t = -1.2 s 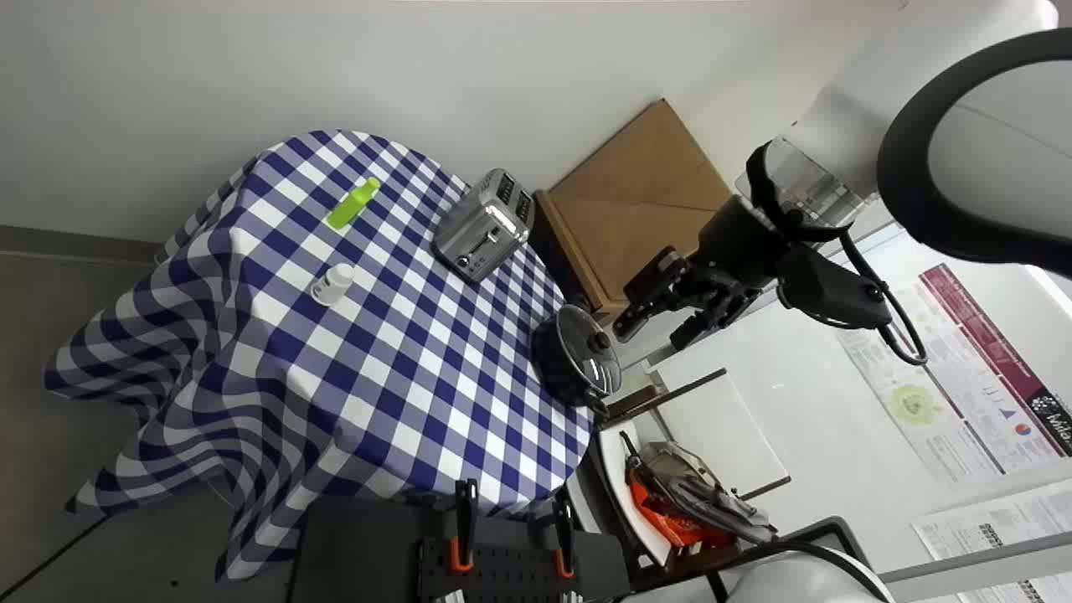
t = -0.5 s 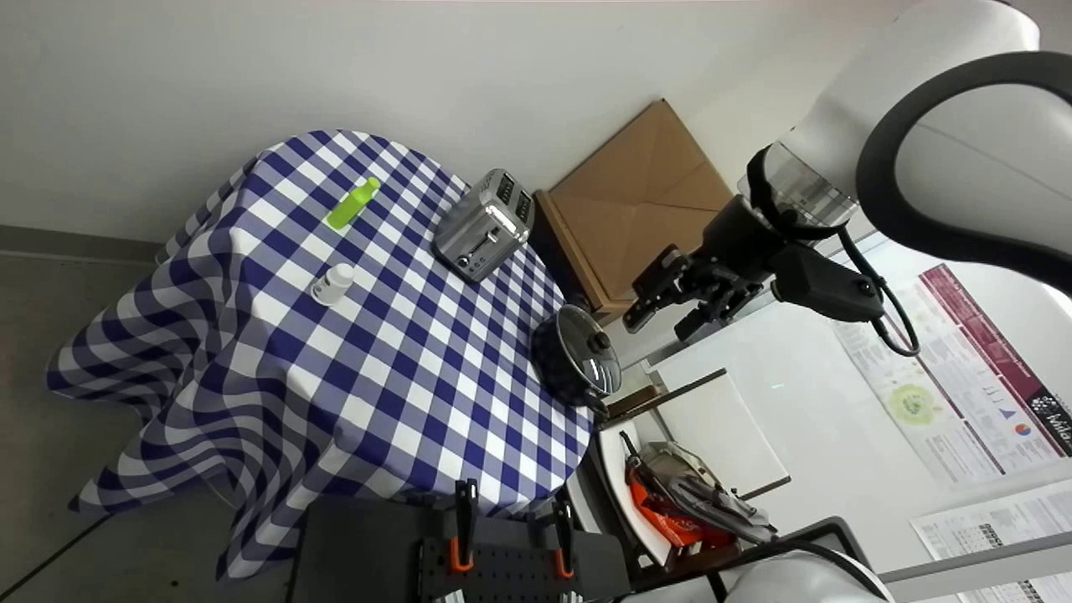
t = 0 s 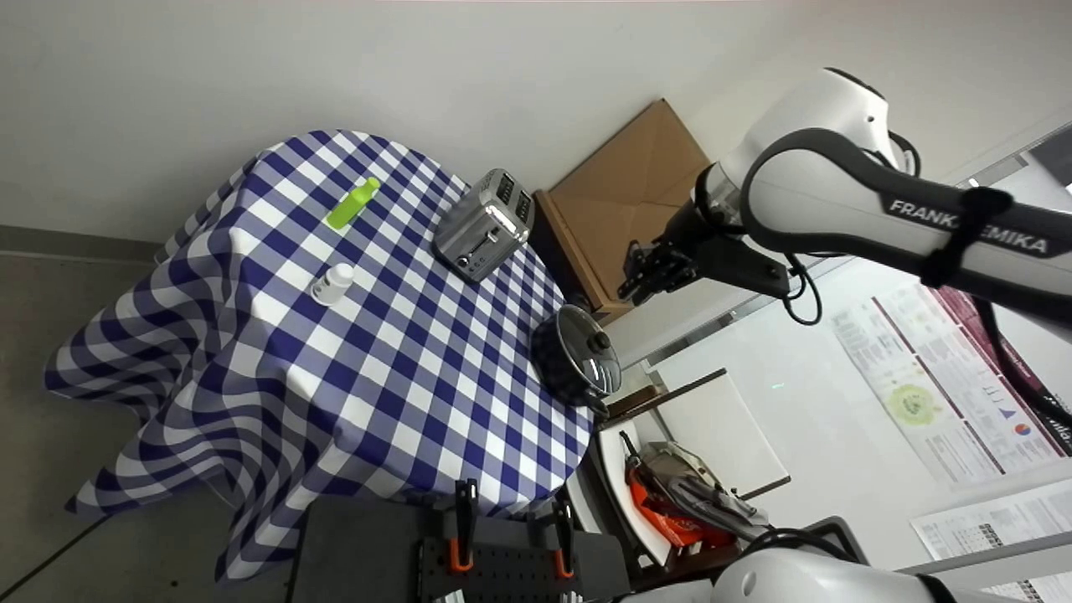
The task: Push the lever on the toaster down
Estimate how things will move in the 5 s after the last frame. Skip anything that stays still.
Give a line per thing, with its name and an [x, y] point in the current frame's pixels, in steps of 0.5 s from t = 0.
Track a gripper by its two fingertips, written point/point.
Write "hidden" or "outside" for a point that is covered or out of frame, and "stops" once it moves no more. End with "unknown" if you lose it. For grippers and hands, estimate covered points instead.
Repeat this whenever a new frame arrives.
gripper: [637, 300]/[621, 296] [584, 260]/[583, 260] [539, 242]/[539, 242] [509, 224]/[508, 224] [496, 228]/[495, 228] [482, 239]/[481, 238] [481, 258]/[480, 258] [481, 258]/[481, 258] [498, 261]/[498, 261] [536, 279]/[535, 279] [574, 308]/[552, 294]

